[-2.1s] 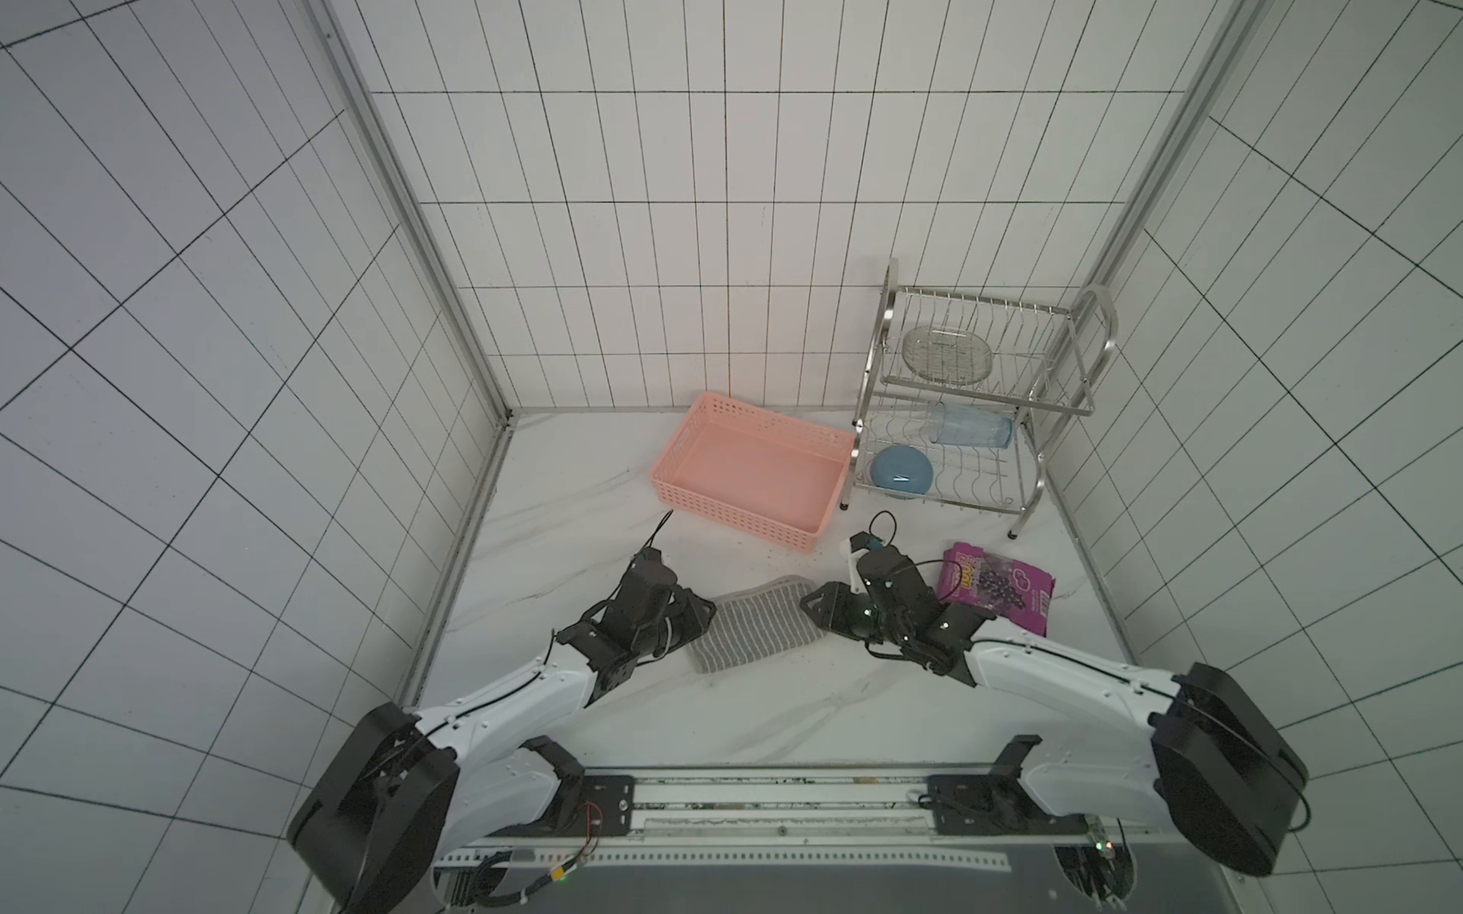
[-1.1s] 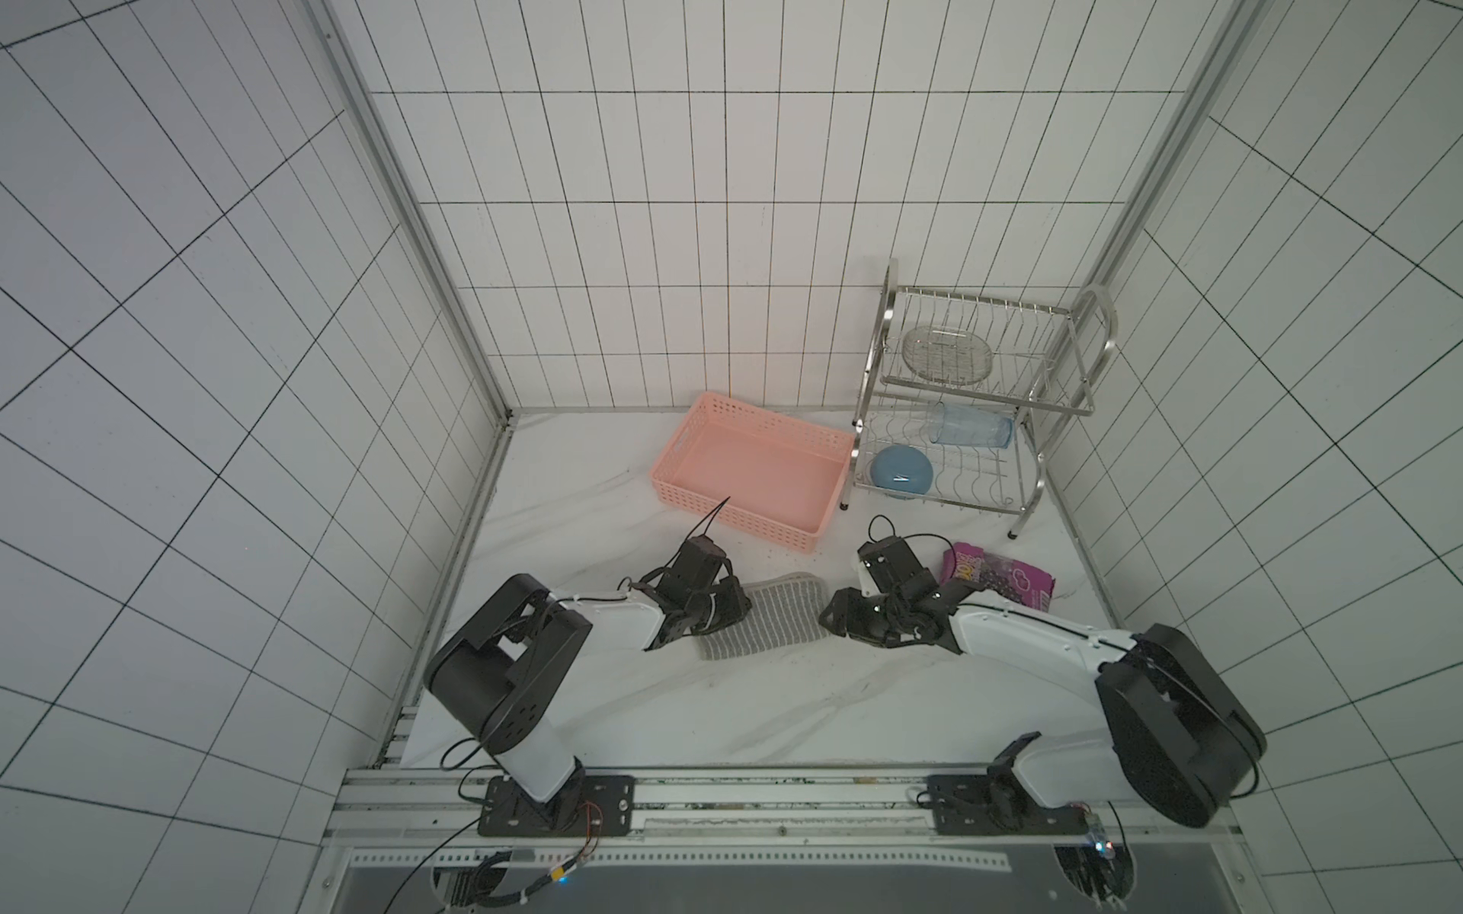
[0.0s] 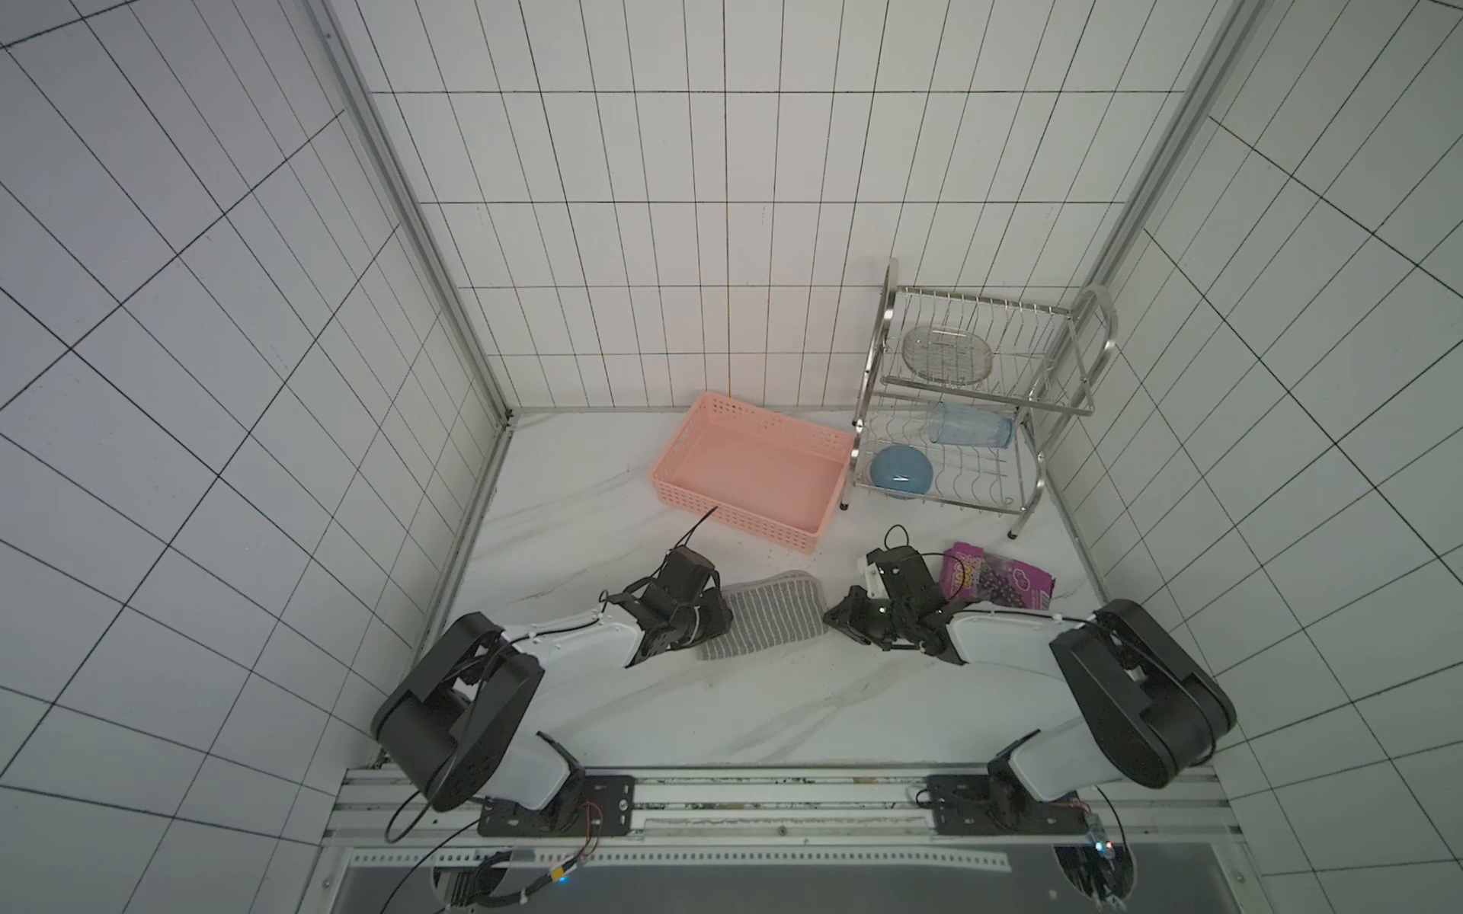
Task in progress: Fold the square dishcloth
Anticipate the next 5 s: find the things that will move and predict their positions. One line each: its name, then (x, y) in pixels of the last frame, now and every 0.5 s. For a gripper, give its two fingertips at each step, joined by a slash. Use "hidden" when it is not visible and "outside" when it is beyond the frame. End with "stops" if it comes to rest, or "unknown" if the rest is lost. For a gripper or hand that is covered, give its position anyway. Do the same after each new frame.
robot's right gripper: (825, 618)/(827, 620) (832, 606)/(833, 606) (819, 607)/(820, 607) (801, 612)/(802, 611) (826, 620)/(842, 617) (838, 621)/(862, 625) (832, 623)/(849, 629) (832, 624)/(833, 624) (821, 603)/(821, 603) (772, 606)/(774, 606) (757, 614)/(758, 614)

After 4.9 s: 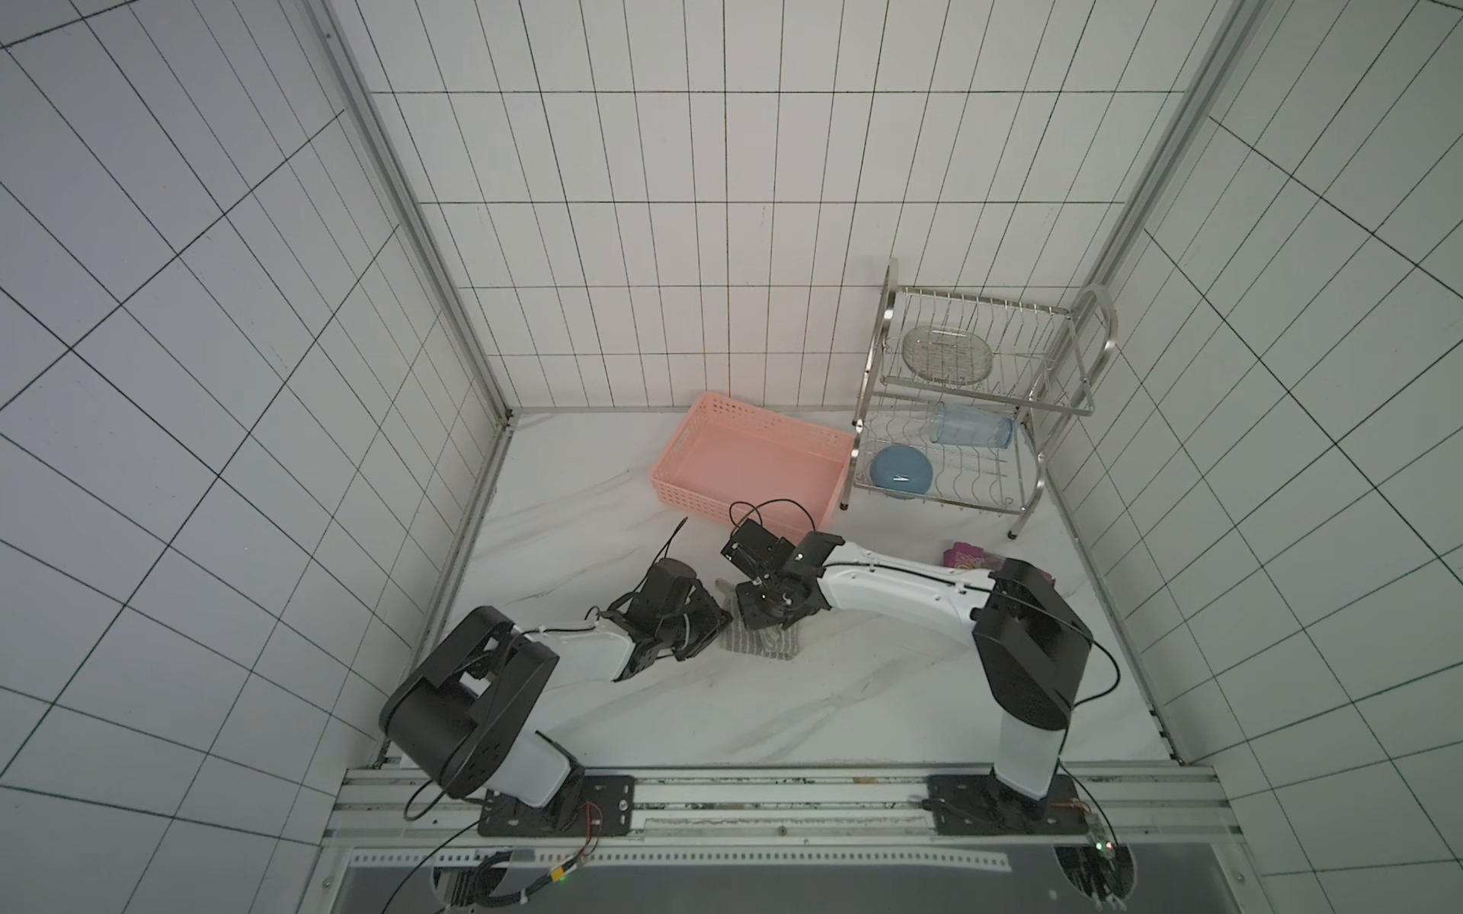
robot's left gripper: (726, 623)/(730, 618) (724, 622)/(729, 618) (724, 622)/(728, 618) (726, 622)/(730, 618) (727, 622)/(730, 619) (729, 622)/(731, 619) (729, 622)/(731, 620) (717, 625)/(722, 619) (700, 625)/(707, 618) (696, 604)/(709, 594) (715, 607)/(729, 599)
robot's right gripper: (758, 613)/(759, 612) (741, 617)/(759, 613) (744, 622)/(767, 615) (745, 650)/(775, 636) (763, 639)/(774, 634) (756, 623)/(758, 622) (738, 621)/(739, 620) (741, 630)/(744, 629) (726, 635)/(740, 628) (752, 602)/(770, 596) (779, 609)/(799, 606)

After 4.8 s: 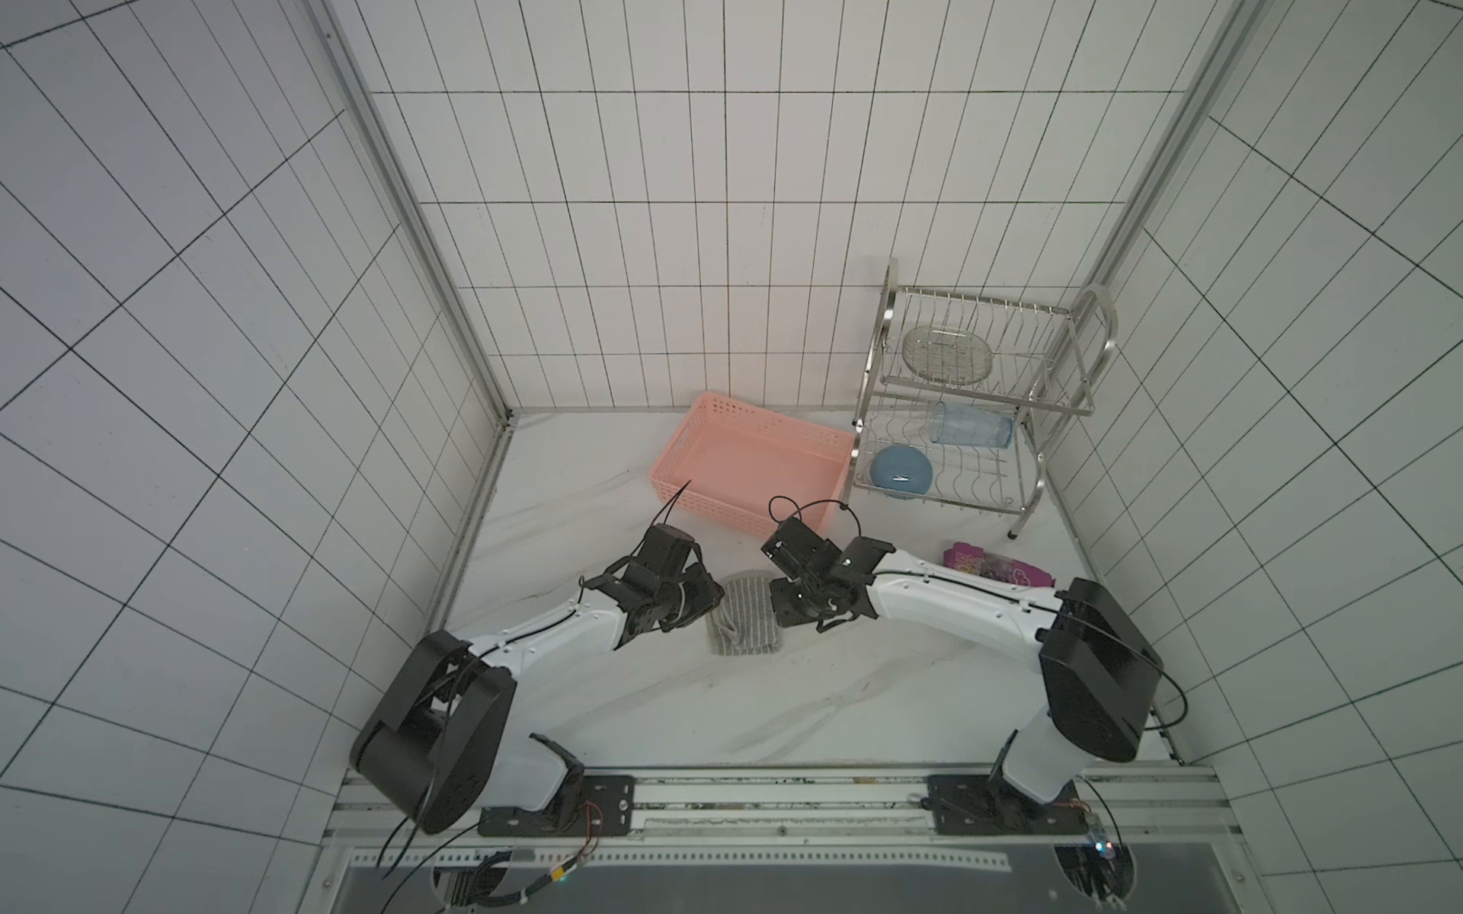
robot's left gripper: (710, 601)/(723, 592) (720, 608)/(733, 600) (731, 605)/(732, 604) (721, 599)/(722, 599) (706, 622)/(707, 622) (697, 632)/(698, 632) (685, 625)/(692, 619) (701, 611)/(708, 606) (712, 646)/(717, 642) (720, 627)/(725, 624) (719, 619)/(726, 616)
robot's right gripper: (778, 609)/(797, 605) (775, 608)/(794, 605) (771, 609)/(791, 606) (770, 611)/(789, 608) (755, 609)/(760, 609) (740, 629)/(743, 629) (740, 625)/(747, 624) (736, 612)/(744, 611) (729, 613)/(736, 612) (747, 603)/(753, 603) (747, 606)/(754, 605)

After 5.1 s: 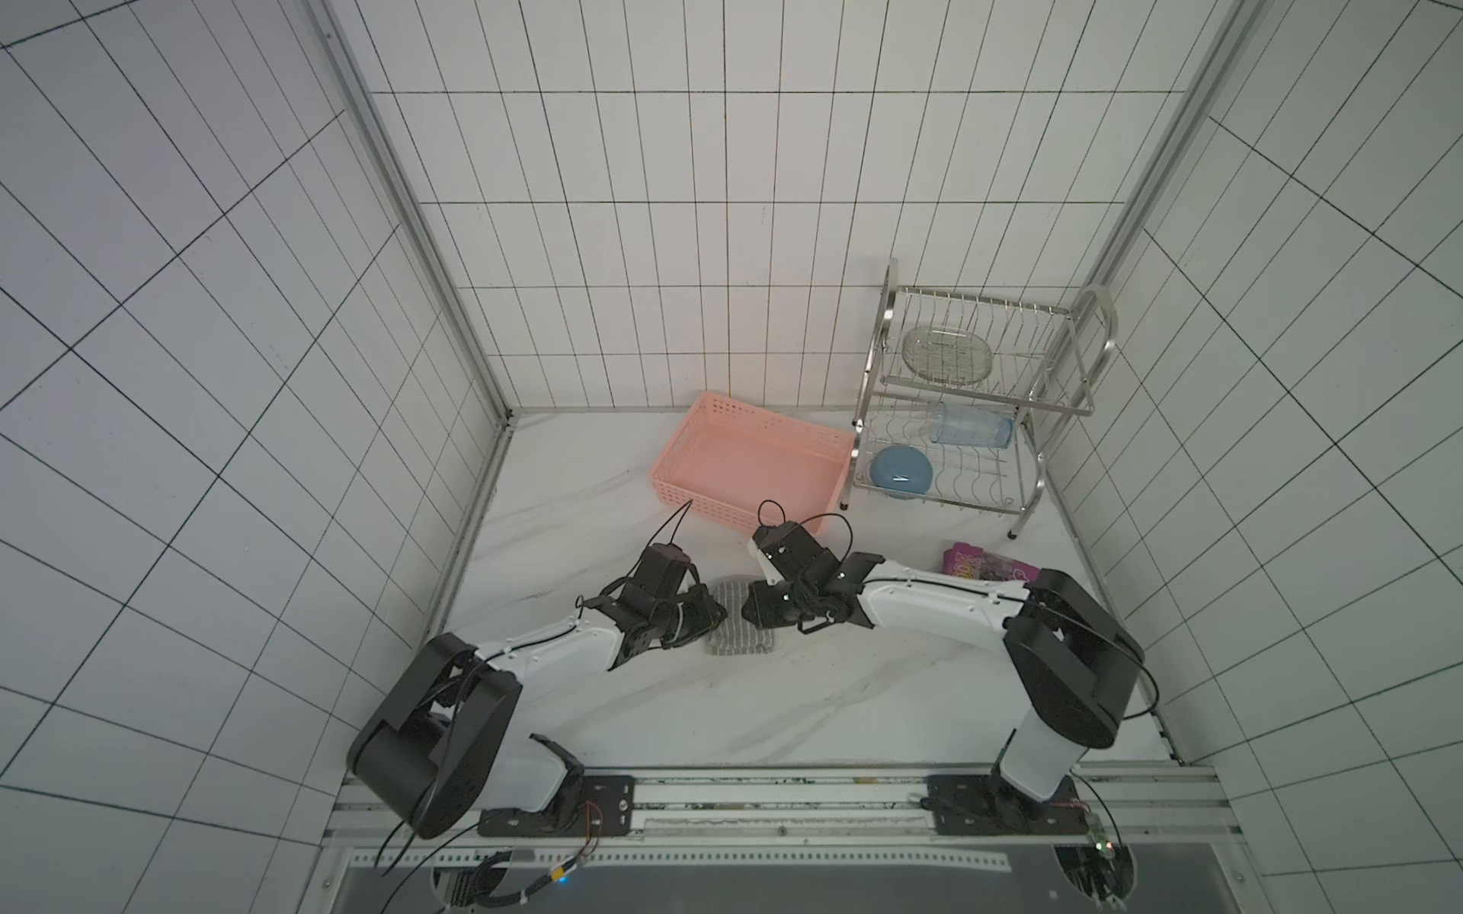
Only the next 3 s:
robot's left gripper: (718, 618)/(726, 614) (707, 636)/(710, 635) (696, 612)/(705, 607) (583, 564)/(633, 535) (528, 539)/(586, 517) (542, 527)/(597, 513) (550, 523)/(604, 512)
robot's right gripper: (743, 613)/(750, 612) (742, 635)/(748, 635) (760, 608)/(783, 605) (901, 544)/(965, 552) (1005, 564)/(1069, 589) (986, 539)/(1043, 560) (972, 532)/(1027, 549)

